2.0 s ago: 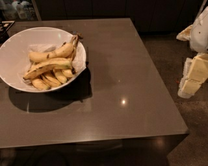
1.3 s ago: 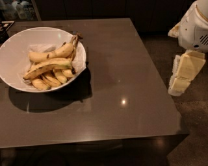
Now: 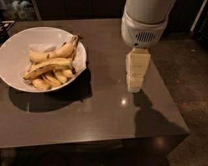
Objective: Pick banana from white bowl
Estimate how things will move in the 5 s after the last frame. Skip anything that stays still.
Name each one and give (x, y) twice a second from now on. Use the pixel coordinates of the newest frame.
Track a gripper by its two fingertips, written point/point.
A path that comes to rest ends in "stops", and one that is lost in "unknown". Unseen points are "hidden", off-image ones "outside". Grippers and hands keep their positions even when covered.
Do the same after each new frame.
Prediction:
robot gripper: (134, 91)/(128, 34) (106, 88)/(105, 35) (98, 84)/(99, 31) (86, 79)/(91, 28) (81, 80)/(87, 29) (76, 82)/(83, 31) (70, 84)/(78, 32) (65, 81)/(78, 32) (61, 76)/(83, 35) (59, 77)/(83, 36) (56, 77)/(83, 36)

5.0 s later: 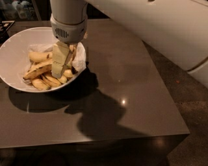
yellow banana with brown spots: (49, 67) (49, 67) (49, 67) (49, 67) (49, 67) (49, 67) (49, 67) (49, 67) (49, 67) (51, 64) (53, 60)
robot gripper: (56, 77)/(83, 36) (54, 77)/(79, 40) (56, 78)/(72, 48) (57, 76)/(68, 52) (59, 75)/(64, 56) (56, 76)/(62, 58) (55, 77)/(61, 58) (56, 73)/(60, 61) (57, 72)/(60, 61) (59, 66)/(61, 56) (62, 62)/(64, 51)

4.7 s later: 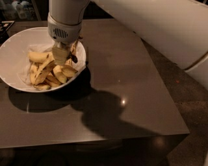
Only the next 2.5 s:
yellow banana with brown spots: (52, 63) (54, 59) (59, 58) (65, 60) (74, 66) (80, 70)
robot gripper: (60, 65)/(62, 54) (62, 61)/(65, 50) (68, 62)/(71, 50) (75, 66)/(78, 52) (84, 74)/(87, 59) (90, 80)/(93, 63)

